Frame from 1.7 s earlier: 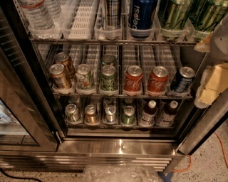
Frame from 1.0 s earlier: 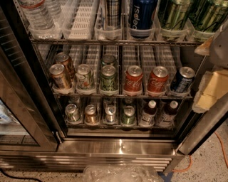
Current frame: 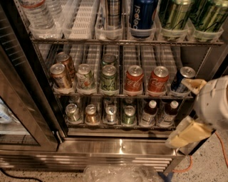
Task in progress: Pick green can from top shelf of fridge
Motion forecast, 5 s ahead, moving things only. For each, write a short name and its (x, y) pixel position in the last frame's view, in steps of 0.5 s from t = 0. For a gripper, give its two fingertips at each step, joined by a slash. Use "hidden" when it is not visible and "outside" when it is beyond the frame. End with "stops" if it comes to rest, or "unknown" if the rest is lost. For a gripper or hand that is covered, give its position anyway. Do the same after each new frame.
robot gripper: (167, 145)/(182, 81) (163, 143)/(181, 83) (159, 142)/(181, 85) (151, 135)/(182, 86) (144, 122)/(186, 82) (138, 107)/(191, 74) (136, 99)/(192, 69) (136, 92)/(195, 64) (137, 86)/(202, 60) (139, 83)/(207, 60) (141, 81)/(209, 59)

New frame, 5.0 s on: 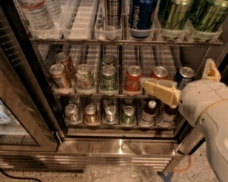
robot gripper: (141, 81)/(209, 59) (149, 73)/(221, 59) (155, 69)/(226, 57) (161, 63)/(227, 52) (162, 50)/(227, 39) (172, 47)/(220, 40) (172, 47)/(220, 41) (171, 46)/(223, 40) (175, 44)/(222, 38) (174, 40)/(221, 35) (175, 37)/(222, 32)

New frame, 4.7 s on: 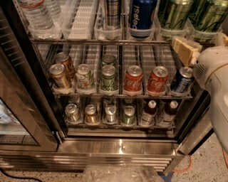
robot gripper: (174, 39)/(221, 34) (176, 36)/(223, 31) (178, 34)/(226, 29) (181, 31)/(227, 27) (186, 30)/(227, 26) (189, 26)/(227, 23) (190, 22)/(227, 20) (188, 16)/(227, 15) (187, 13)/(227, 12) (189, 14)/(227, 13) (191, 15)/(227, 14)

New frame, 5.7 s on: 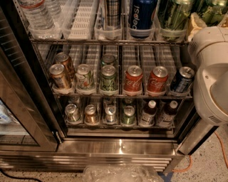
green soda can: (211, 17) (211, 17) (212, 15) (214, 13) (214, 14) (213, 17) (212, 17) (212, 18) (212, 20) (212, 12) (214, 4)
robot gripper: (193, 15)/(225, 14) (194, 14)/(225, 13) (195, 11)/(227, 11) (197, 8)/(227, 8) (197, 10)/(227, 10) (195, 12)/(227, 12) (194, 13)/(227, 13) (195, 12)/(227, 13) (195, 13)/(227, 13) (195, 6)/(227, 6) (196, 4)/(227, 1)

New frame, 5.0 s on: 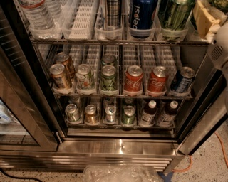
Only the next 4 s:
green soda can: (214, 4) (212, 11) (193, 16) (165, 25) (156, 28) (142, 35) (130, 54) (119, 78) (109, 102)
robot gripper: (196, 4)/(227, 1) (193, 14)/(222, 7) (172, 22)/(205, 14) (145, 34)/(176, 21) (136, 38)/(167, 24) (123, 45)/(152, 28) (113, 64)/(140, 45) (104, 90)/(129, 67) (96, 117)/(118, 90)

